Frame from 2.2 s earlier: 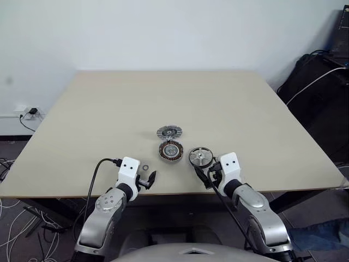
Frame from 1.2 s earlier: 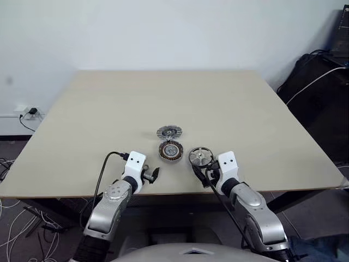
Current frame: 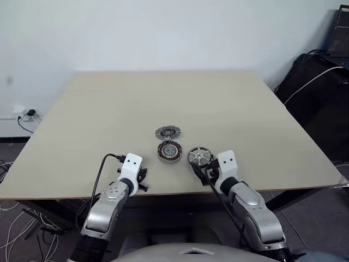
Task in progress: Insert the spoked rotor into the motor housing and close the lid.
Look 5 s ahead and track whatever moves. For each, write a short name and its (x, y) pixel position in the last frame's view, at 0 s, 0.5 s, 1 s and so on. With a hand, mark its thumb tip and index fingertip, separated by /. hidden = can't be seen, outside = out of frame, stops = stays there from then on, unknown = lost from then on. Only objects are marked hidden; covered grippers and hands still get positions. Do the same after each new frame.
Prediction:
left robot hand: (146, 169)/(142, 167) (164, 151)/(159, 149) (177, 144)/(172, 143) (176, 147)/(171, 146) (177, 148)/(170, 147) (171, 146)/(162, 148) (156, 155)/(147, 157) (156, 165)/(147, 167) stops
right robot hand: (191, 163)/(209, 159) (190, 163)/(206, 159) (189, 162)/(205, 159) (190, 162)/(206, 159) (190, 162)/(206, 159) (189, 160)/(204, 158) (183, 155)/(194, 152) (176, 151)/(181, 146) (169, 152)/(174, 146) (166, 151)/(171, 146) (164, 150)/(169, 145)

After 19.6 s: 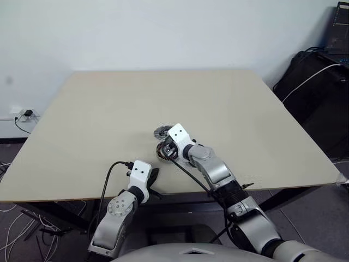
right robot hand: (165, 147)/(169, 141) (163, 148)/(167, 143) (165, 151)/(169, 145) (167, 153)/(171, 147) (168, 154)/(173, 149) (192, 159)/(191, 149) (214, 162)/(209, 150) (221, 168)/(210, 148) (216, 167)/(209, 151) (211, 165)/(208, 154) (208, 160)/(206, 154)

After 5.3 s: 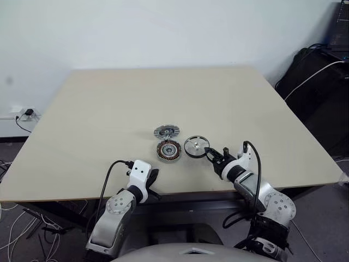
spoked rotor: (197, 147) (178, 150) (169, 149) (165, 144) (167, 146) (167, 148) (167, 151) stops
right robot hand: (207, 156)/(205, 148) (190, 159)/(187, 151) (180, 156)/(177, 148) (175, 151)/(171, 142) (177, 151)/(173, 143) (180, 152)/(175, 142) (185, 154)/(177, 140) (181, 154)/(173, 142) (169, 152)/(170, 143) (166, 150)/(168, 142) (168, 151)/(170, 144)

